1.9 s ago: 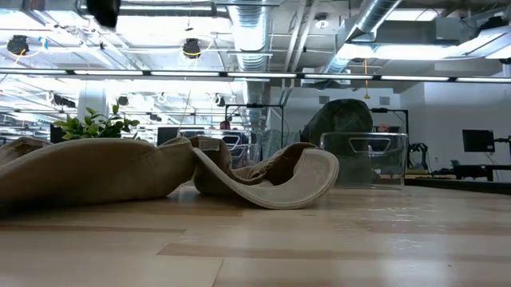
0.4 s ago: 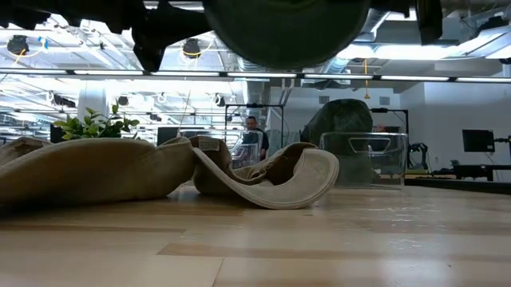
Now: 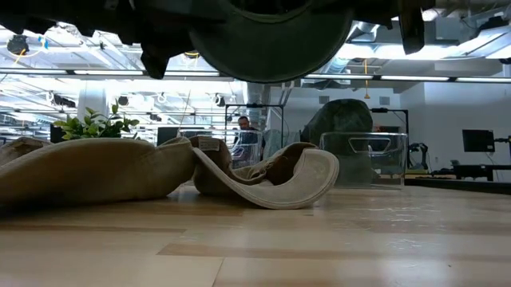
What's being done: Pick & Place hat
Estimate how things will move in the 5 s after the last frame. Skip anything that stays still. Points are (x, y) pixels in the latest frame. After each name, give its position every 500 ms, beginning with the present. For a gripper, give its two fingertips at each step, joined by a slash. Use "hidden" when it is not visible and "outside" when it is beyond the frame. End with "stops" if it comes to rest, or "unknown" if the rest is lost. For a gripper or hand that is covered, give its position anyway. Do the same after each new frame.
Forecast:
dark green baseball cap: (271, 20) (271, 20) (230, 32) (222, 39) (215, 46) (213, 48) (218, 38) (220, 42) (257, 54) (292, 62) (285, 52)
robot's left gripper: (224, 36)/(224, 21) (223, 32)/(223, 31) (176, 46)/(175, 45) (140, 81)/(139, 80) (142, 80)/(141, 79) (143, 80)/(141, 79) (163, 50)/(160, 45) (168, 50)/(159, 36) (179, 28)/(163, 1) (182, 23)/outside (182, 31)/(165, 2)
robot's right gripper: (315, 9)/(316, 10) outside/(322, 16) outside outside outside/(294, 12) (283, 5)/(288, 28) outside outside outside outside outside

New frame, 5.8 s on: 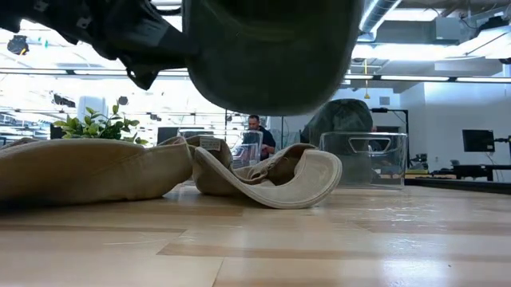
dark green baseball cap: (273, 36) (230, 23) hidden hidden hidden hidden hidden hidden hidden hidden hidden
robot's left gripper: (200, 60)/(198, 54) (186, 34)/(185, 33) outside outside outside outside outside outside outside outside outside

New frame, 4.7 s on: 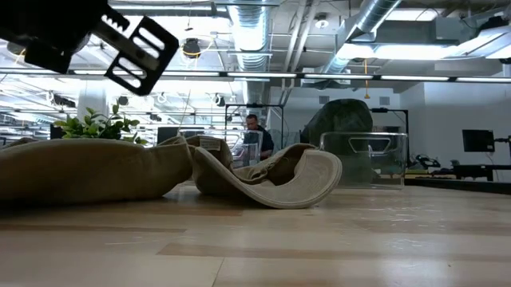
dark green baseball cap: hidden hidden hidden (214, 8) (349, 8) (386, 23) (323, 44) (356, 51) (361, 71) (343, 89) (341, 105)
robot's left gripper: outside outside outside outside outside outside (111, 16)/outside (181, 97)/(164, 81) outside outside outside
robot's right gripper: outside outside outside outside outside outside outside (361, 4)/(361, 4) (358, 30)/(358, 30) (343, 47)/(343, 47) (342, 65)/(342, 65)

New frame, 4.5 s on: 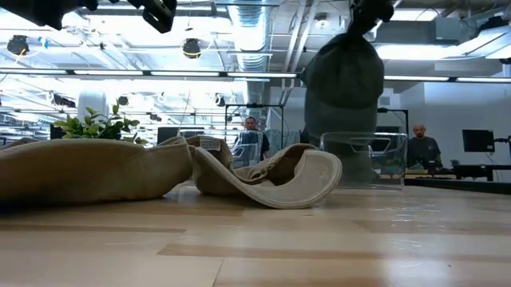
dark green baseball cap: (343, 89) (341, 105) (346, 124) (346, 125) (347, 126) (348, 127) (349, 128) (349, 128) (349, 128) (347, 129) (341, 131)
robot's right gripper: (343, 47)/(343, 47) (342, 65)/(342, 65) (336, 87)/(335, 87) (332, 86)/(332, 86) (333, 86)/(333, 86) (335, 87)/(334, 87) (336, 85)/(334, 86) (354, 57)/(358, 56) (395, 80)/(395, 80) (393, 125)/(393, 125) (373, 122)/(373, 122)

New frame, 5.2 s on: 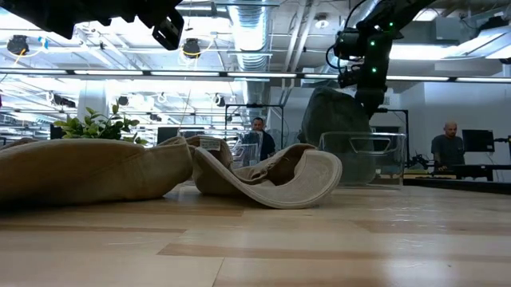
robot's left gripper: outside outside outside outside (185, 9)/outside outside outside outside outside stops
robot's right gripper: (367, 120)/(367, 120) (371, 109)/(371, 109) (374, 61)/(374, 61) (341, 41)/(341, 41) (334, 53)/(334, 53) (338, 59)/(338, 59) (346, 76)/(346, 76) (347, 88)/(347, 88) (359, 104)/(359, 104) (345, 129)/(345, 129) (341, 123)/(340, 132)

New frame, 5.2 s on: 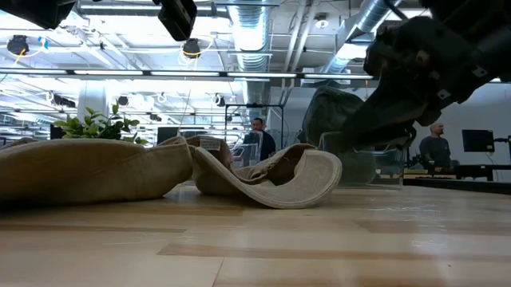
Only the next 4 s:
tan baseball cap: (265, 174) (265, 174) (260, 171) (255, 168) (252, 166) (291, 150) (332, 74) (342, 51) (346, 45)
robot's right gripper: (342, 132)/(341, 143) (337, 134)/(340, 149) (327, 151)/(330, 163) (309, 182)/(315, 190) (308, 184)/(308, 185) (340, 153)/(340, 153) (377, 74)/(377, 74) (394, 54)/(394, 54) (391, 53)/(391, 53)

